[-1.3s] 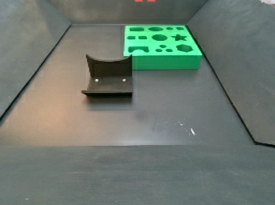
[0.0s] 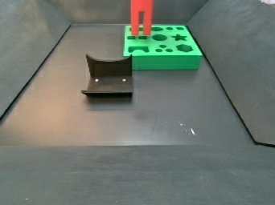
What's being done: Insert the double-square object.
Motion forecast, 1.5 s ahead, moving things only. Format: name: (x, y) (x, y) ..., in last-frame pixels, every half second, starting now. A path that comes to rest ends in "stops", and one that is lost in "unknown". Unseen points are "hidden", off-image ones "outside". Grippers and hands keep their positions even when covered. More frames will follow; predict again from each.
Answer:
red double-square peg: (142, 13) (137, 15) (138, 17) (139, 19)

